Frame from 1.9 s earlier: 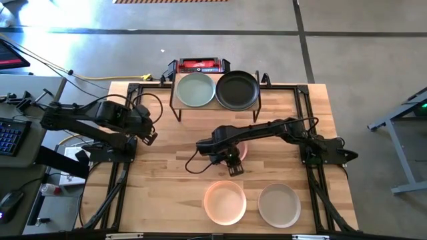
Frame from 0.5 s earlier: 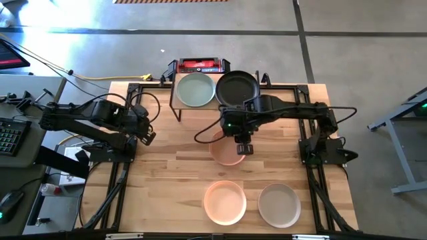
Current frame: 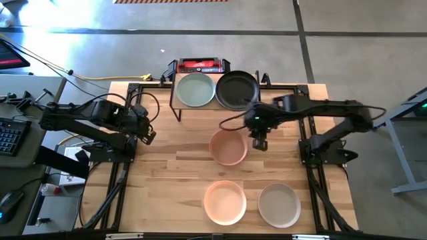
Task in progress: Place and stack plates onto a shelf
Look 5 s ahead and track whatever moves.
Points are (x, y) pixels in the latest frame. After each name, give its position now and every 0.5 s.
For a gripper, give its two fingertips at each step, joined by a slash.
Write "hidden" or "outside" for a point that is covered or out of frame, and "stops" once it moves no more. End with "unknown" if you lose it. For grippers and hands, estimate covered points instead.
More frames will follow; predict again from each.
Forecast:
pink plate: (228, 147) (228, 147) (228, 147) (228, 147) (228, 147) (228, 147) (228, 146) (229, 146) (223, 146) (209, 142) (202, 137)
robot's left gripper: (145, 128)/(148, 130) (147, 128)/(150, 130) (151, 128)/(154, 130) (152, 128)/(155, 130) (153, 129)/(156, 131) (153, 129)/(156, 131) (153, 129)/(156, 131) (153, 129)/(156, 131) (158, 129)/(161, 131) (161, 133)/(164, 134) (169, 130)/(172, 131)
robot's right gripper: (249, 137)/(249, 133) (252, 142)/(252, 138) (242, 158)/(241, 154) (239, 168)/(238, 164) (236, 168)/(235, 165) (236, 164)/(235, 161) (237, 164)/(236, 160) (237, 163)/(237, 163) (229, 163)/(229, 163) (217, 159)/(217, 159) (213, 156)/(213, 156)

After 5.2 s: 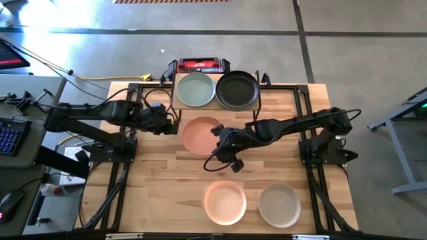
pink plate: (202, 135) (204, 135) (205, 134) (206, 134) (205, 134) (204, 135) (202, 131) (195, 113) (194, 96) (192, 79) (194, 83)
robot's left gripper: (172, 128)/(175, 129) (183, 127)/(186, 128) (185, 130)/(188, 131) (186, 130)/(187, 131) (186, 129)/(186, 129) (186, 128)/(186, 128) (184, 123)/(184, 123) (176, 106)/(176, 106) (167, 78)/(167, 78) (172, 74)/(172, 74) (176, 78)/(176, 78)
robot's right gripper: (214, 154)/(214, 154) (215, 154)/(215, 154) (215, 152)/(215, 152) (214, 151)/(214, 151) (213, 152)/(213, 152) (214, 154)/(213, 150) (218, 148)/(217, 143) (224, 140)/(223, 135) stops

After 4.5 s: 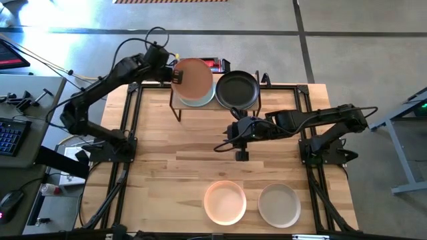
pink plate: (192, 79) (194, 83) (195, 89) stops
robot's left gripper: (172, 74)/(172, 74) (176, 78)/(176, 78) (176, 79)/(177, 79) (182, 86)/(185, 86) (186, 101)/(188, 102) (184, 103)/(186, 104) (184, 101)/(186, 102) (186, 114)/(188, 116) (187, 131)/(189, 133) stops
robot's right gripper: (224, 140)/(224, 135) (224, 140)/(224, 135) (226, 140)/(226, 135) (226, 141)/(226, 135) (228, 141)/(228, 136) (228, 141)/(228, 136) (228, 141)/(228, 136) (233, 155)/(234, 151) (252, 174)/(251, 169) (261, 185)/(260, 180) (264, 191)/(263, 186)

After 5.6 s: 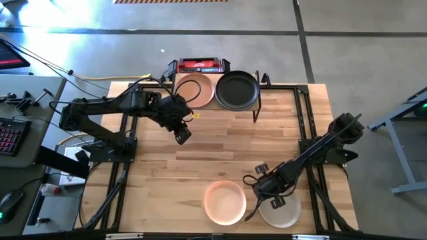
grey plate: (280, 205) (280, 205) (280, 205) (279, 206) (278, 208) (277, 205) (273, 193) (267, 182) (261, 171) (255, 167) (243, 151)
robot's left gripper: (188, 131)/(189, 132) (188, 131)/(189, 132) (188, 131)/(189, 132) (188, 131)/(189, 132) (188, 131)/(189, 132) (188, 130)/(189, 132) (188, 129)/(189, 131) (188, 129)/(191, 133) (198, 123)/(202, 127) (201, 121)/(205, 124) (204, 117)/(208, 121)
robot's right gripper: (264, 193)/(262, 188) (266, 192)/(264, 188) (266, 192)/(264, 187) (267, 192)/(265, 188) (268, 189)/(268, 188) (269, 184)/(269, 184) (272, 173)/(272, 173) (274, 163)/(274, 163) (268, 154)/(268, 154) (263, 150)/(263, 150) (256, 132)/(256, 132)

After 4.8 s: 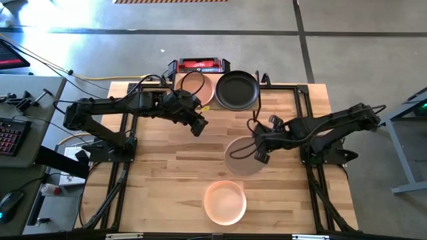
grey plate: (245, 156) (241, 143) (240, 135) (232, 125) (226, 118) (224, 117) (223, 117) (223, 117) (221, 116) (216, 109) (203, 91)
robot's left gripper: (204, 119)/(207, 122) (206, 116)/(209, 120) (206, 115)/(209, 119) (206, 113)/(209, 117) (204, 109)/(208, 112) (204, 107)/(208, 110) (205, 108)/(207, 110) (205, 107)/(205, 107) (204, 107)/(205, 107) (198, 99)/(198, 99) (186, 85)/(186, 85)
robot's right gripper: (257, 140)/(257, 140) (255, 126)/(255, 126) (256, 121)/(256, 121) (251, 110)/(251, 110) (245, 107)/(245, 107) (242, 106)/(242, 106) (242, 106)/(242, 106) (241, 108)/(241, 108) (238, 110)/(240, 107) (242, 104)/(246, 101) (246, 105)/(250, 101)

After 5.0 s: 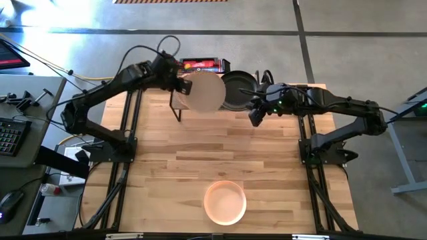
grey plate: (203, 91) (196, 85) (192, 82) (194, 84) (194, 86) (195, 87) stops
robot's left gripper: (186, 85)/(186, 85) (172, 77)/(173, 77) (176, 81)/(176, 81) (177, 82)/(177, 82) (178, 83)/(179, 83) (177, 85)/(180, 86) (174, 87)/(178, 87) (184, 93)/(187, 93) (189, 109)/(191, 110) (183, 131)/(185, 134) (179, 129)/(182, 132)
robot's right gripper: (246, 105)/(250, 101) (247, 106)/(251, 102) (247, 106)/(251, 102) (247, 106)/(251, 102) (248, 107)/(251, 103) (248, 107)/(252, 103) (248, 107)/(252, 103) (245, 113)/(249, 108) (238, 134)/(240, 130) (236, 161)/(237, 156) (232, 174)/(234, 169)

